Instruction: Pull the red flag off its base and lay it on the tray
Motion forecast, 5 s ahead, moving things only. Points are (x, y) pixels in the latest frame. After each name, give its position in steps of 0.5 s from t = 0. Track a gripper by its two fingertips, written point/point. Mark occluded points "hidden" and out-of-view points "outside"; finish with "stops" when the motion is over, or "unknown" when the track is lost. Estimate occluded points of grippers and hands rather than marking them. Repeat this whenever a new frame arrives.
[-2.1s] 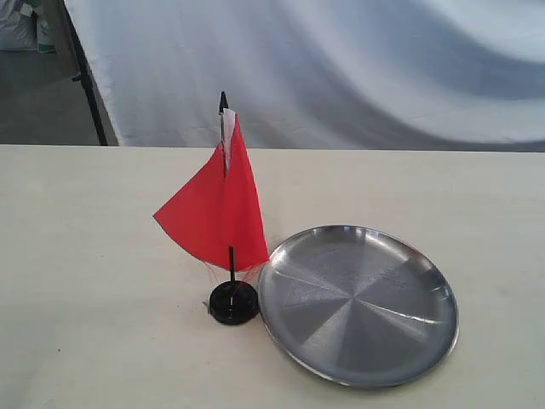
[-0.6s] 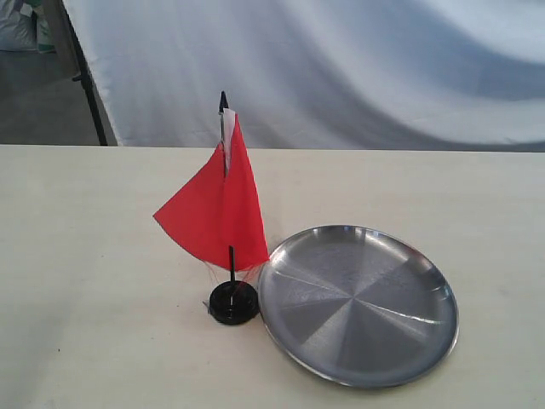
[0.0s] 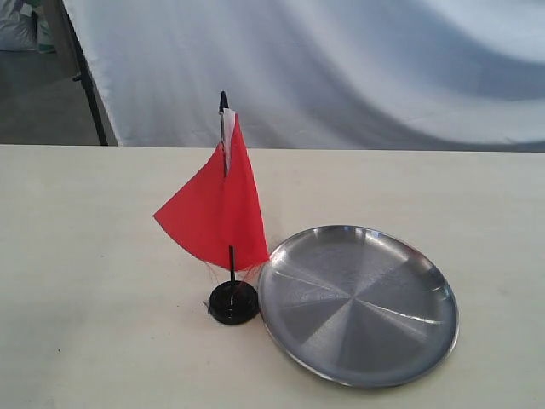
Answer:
red flag on black pole: (220, 207) (220, 207) (220, 207) (221, 207) (224, 207) (227, 211) (229, 189) (230, 161) (257, 180) (301, 224) (344, 268)
robot's left gripper: outside outside (188, 229)/(222, 252) (227, 251)/(258, 271) (224, 255)/(251, 271) (234, 262)/(237, 264) (236, 258)/(238, 260) (241, 209)/(244, 210) (320, 226)/(324, 226) (383, 269)/(386, 268) (408, 298)/(412, 297)

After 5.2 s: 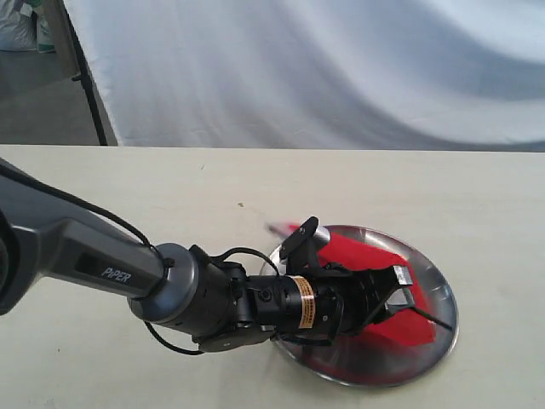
red flag on black pole: (362, 285) (344, 290) stops
robot's left gripper: (395, 307)/(414, 298) (396, 313)/(429, 309) (320, 233)/(321, 234) (171, 202)/(171, 203) (119, 277)/(119, 277) (107, 305)/(107, 305) (39, 346)/(39, 346) (41, 370)/(41, 370) outside (10, 392)/(10, 392) outside

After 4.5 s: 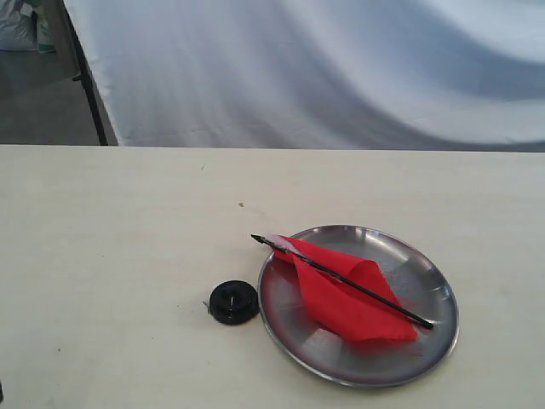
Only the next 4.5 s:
robot's left gripper: (10, 392)/(10, 392) outside outside outside outside stops

